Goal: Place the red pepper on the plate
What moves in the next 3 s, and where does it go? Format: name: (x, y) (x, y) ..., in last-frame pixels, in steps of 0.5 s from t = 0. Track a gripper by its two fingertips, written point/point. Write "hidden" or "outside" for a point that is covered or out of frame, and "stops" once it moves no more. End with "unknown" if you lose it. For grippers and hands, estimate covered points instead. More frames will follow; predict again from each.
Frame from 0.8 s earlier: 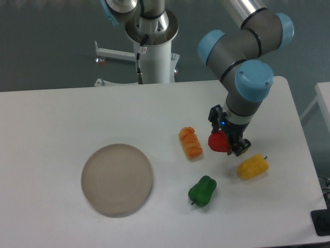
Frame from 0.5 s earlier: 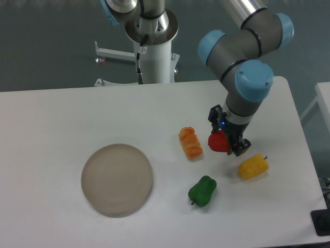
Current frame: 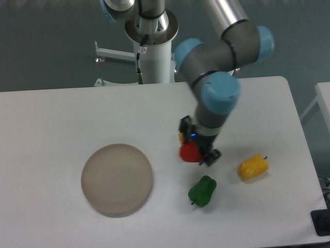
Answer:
red pepper: (192, 152) (142, 169) (119, 179) stops
gripper: (207, 155)/(201, 147) (130, 180)/(124, 174) (122, 184)/(116, 176) (129, 188)/(112, 167) (182, 175)/(161, 155) (223, 155)/(203, 133) (237, 151)/(220, 128)

